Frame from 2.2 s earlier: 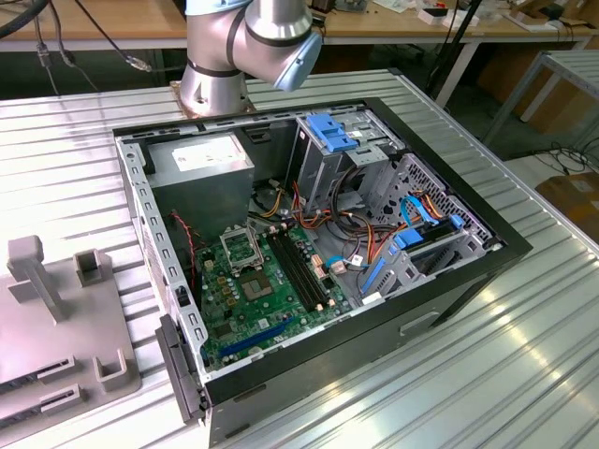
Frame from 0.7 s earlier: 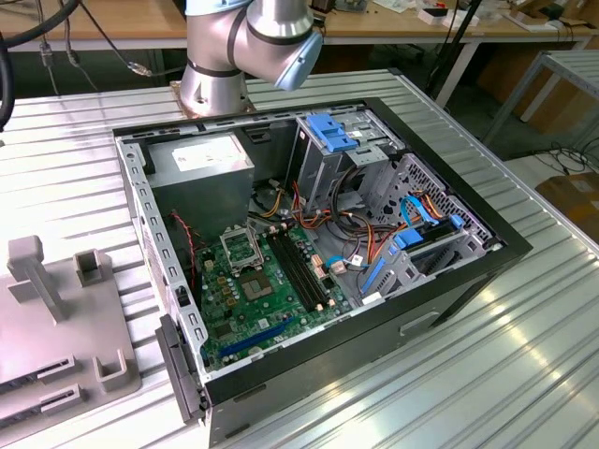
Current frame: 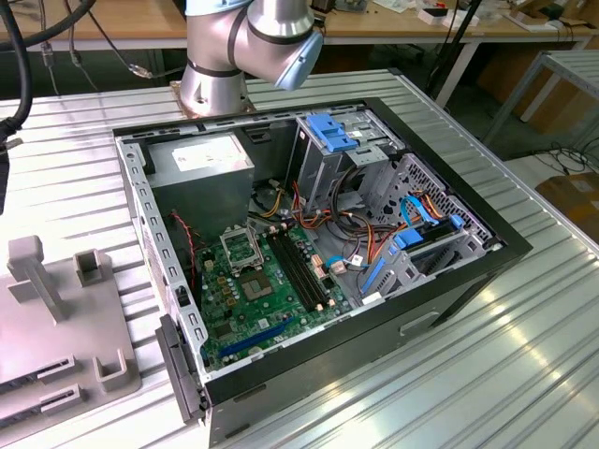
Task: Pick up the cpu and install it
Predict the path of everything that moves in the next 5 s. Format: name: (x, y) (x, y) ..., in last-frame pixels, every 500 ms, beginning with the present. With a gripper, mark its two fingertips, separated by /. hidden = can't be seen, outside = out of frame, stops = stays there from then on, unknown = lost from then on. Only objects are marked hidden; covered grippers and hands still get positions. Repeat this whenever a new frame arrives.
square silver CPU chip: hidden hidden hidden hidden (1, 239) (4, 238) (8, 237) (15, 235) (22, 234) (29, 233) (35, 231)
gripper: outside outside outside (10, 239)/outside (19, 237)/outside (27, 235)/outside (35, 233)/outside (43, 232)/outside (51, 230)/(1, 241) (57, 229)/(7, 240) (60, 228)/(11, 239)

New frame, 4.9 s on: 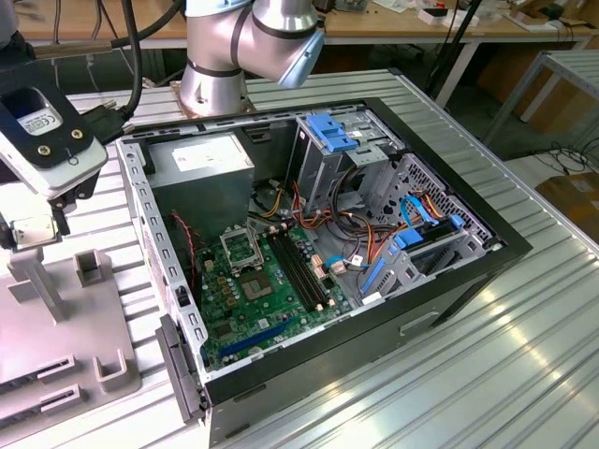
square silver CPU chip: (35, 231) (35, 231) (34, 231) (34, 230) (51, 226) (69, 222) (82, 219) (93, 217) (104, 215) (109, 214) (115, 213)
gripper: (60, 228)/(11, 239) (60, 228)/(11, 239) (60, 227)/(10, 238) (59, 226)/(10, 237) (61, 226)/(12, 237) (96, 218)/(51, 228) (108, 216)/(63, 226) (116, 214)/(73, 224) (125, 212)/(82, 221) (131, 211)/(89, 220) (138, 210)/(95, 218)

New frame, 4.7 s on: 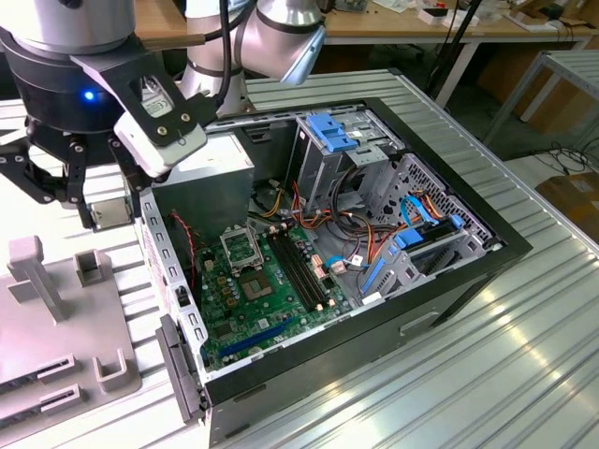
square silver CPU chip: (111, 213) (117, 212) (122, 211) (125, 210) (133, 209) (143, 207) (154, 205) (165, 203) (178, 199) (189, 197) (200, 195)
gripper: (134, 211)/(91, 219) (140, 210)/(98, 218) (144, 209)/(102, 217) (147, 209)/(106, 217) (155, 208)/(114, 215) (164, 206)/(124, 213) (175, 203)/(136, 211) (188, 200)/(150, 208) (197, 198)/(160, 206) (207, 196)/(171, 203) (217, 194)/(182, 201)

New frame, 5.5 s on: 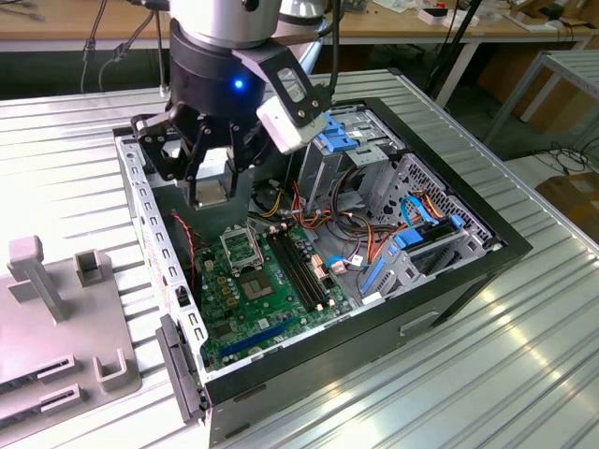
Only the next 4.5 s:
square silver CPU chip: (211, 193) (220, 191) (229, 189) (239, 187) (247, 186) (253, 184) (263, 183) (272, 181) stops
gripper: (227, 192)/(193, 199) (238, 189)/(205, 196) (247, 188)/(215, 194) (255, 186)/(224, 192) (261, 185)/(230, 191) (268, 184)/(238, 189) (279, 182)/(249, 187) (285, 180)/(255, 186) stops

